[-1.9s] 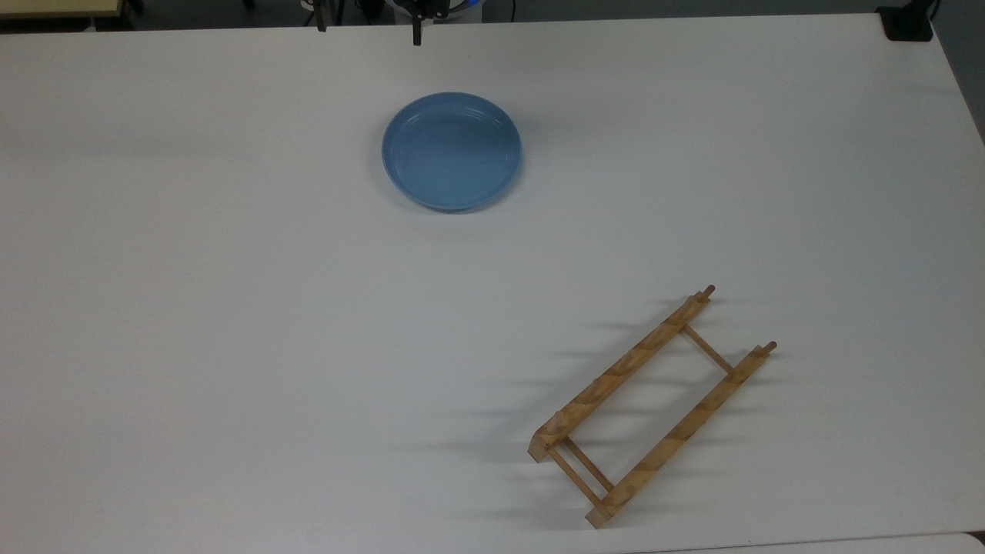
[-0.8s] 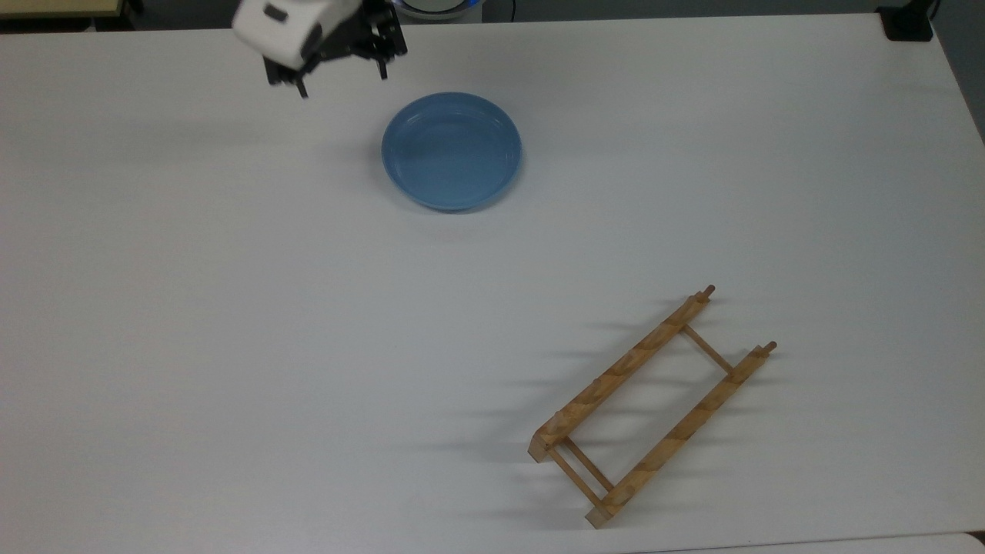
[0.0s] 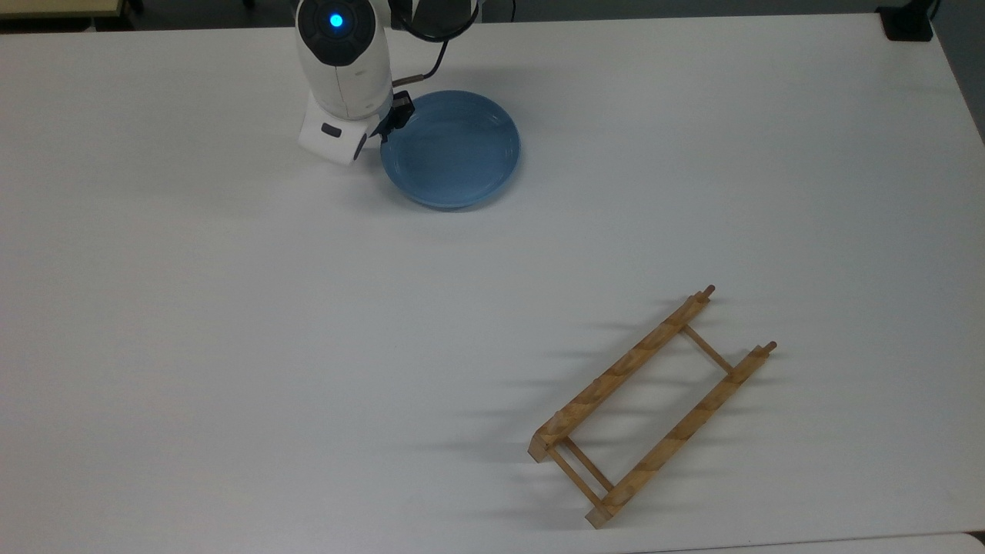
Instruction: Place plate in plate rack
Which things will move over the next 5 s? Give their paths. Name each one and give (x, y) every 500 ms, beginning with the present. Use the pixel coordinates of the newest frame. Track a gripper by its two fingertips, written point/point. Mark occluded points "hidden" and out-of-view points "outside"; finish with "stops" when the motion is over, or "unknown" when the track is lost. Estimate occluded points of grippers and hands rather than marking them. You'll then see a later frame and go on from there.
blue plate: (451, 149) (449, 148) (448, 143) (447, 148) (457, 155) (508, 163) (591, 206) (671, 256) (704, 298) (721, 329) (712, 344)
gripper: (353, 148)/(381, 138) (358, 148)/(383, 140) (371, 151)/(392, 147) (380, 154)/(383, 154) (374, 157)/(378, 157) (410, 150)/(414, 149) (511, 164)/(516, 165) (566, 186)/(571, 188) (607, 229)/(611, 231) (630, 264)/(634, 267) (624, 291)/(628, 293)

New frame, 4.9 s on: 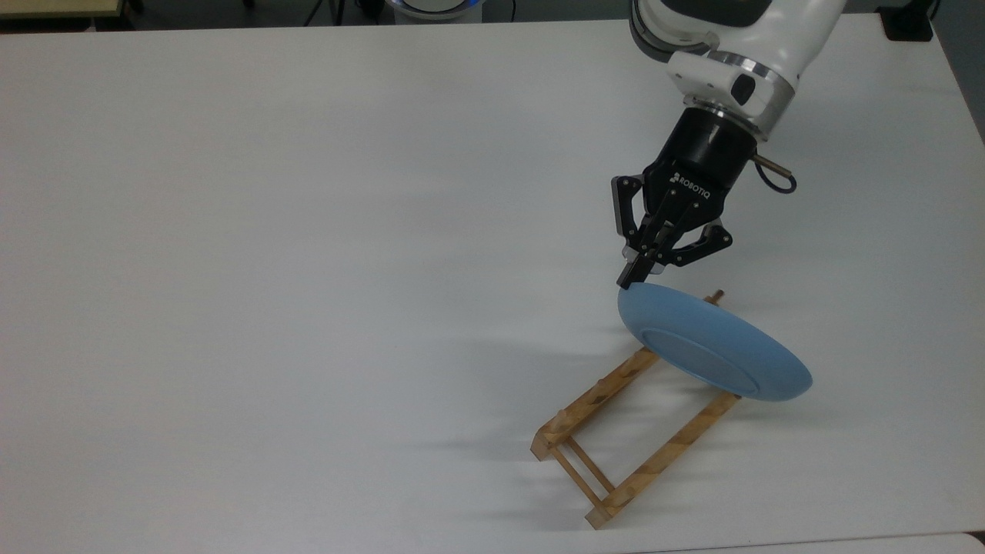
blue plate: (714, 342) (703, 357) (714, 350) (705, 332) (709, 324) (708, 337) (692, 359) (680, 360) stops
wooden plate rack: (656, 408) (670, 423) stops
gripper: (624, 288)/(628, 291) (620, 302)/(624, 304) (628, 291)/(632, 293) (614, 267)/(618, 269) (636, 249)/(640, 251) (627, 262)/(630, 265) (621, 290)/(624, 292) (604, 285)/(637, 311) (603, 275)/(656, 315) (611, 281)/(667, 319) (623, 298)/(689, 335)

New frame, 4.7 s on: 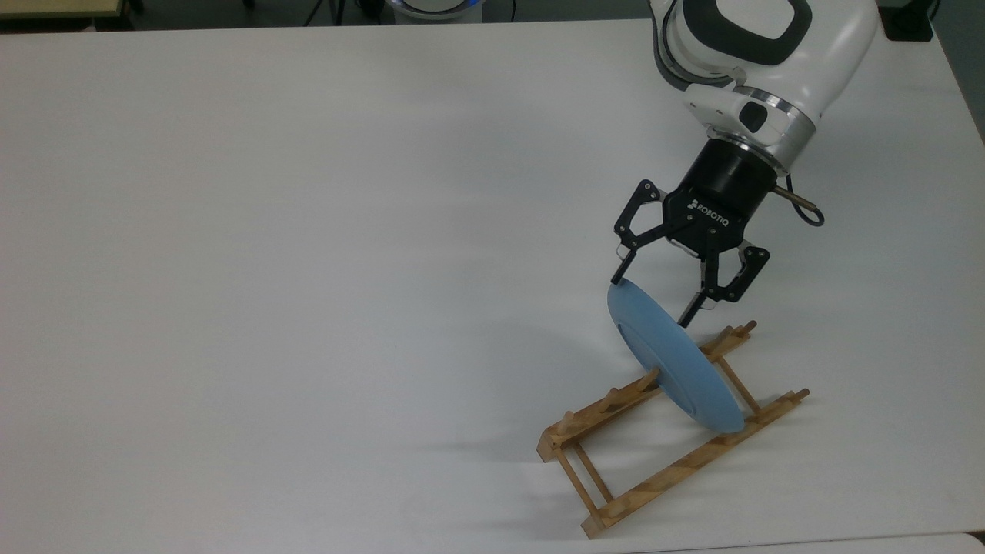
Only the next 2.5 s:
blue plate: (676, 356) (682, 364) (695, 381) stops
gripper: (616, 286)/(678, 326) (624, 308)/(690, 343) (633, 312)/(705, 343) (634, 304)/(717, 336) (626, 252)/(716, 291) (551, 189)/(636, 229)

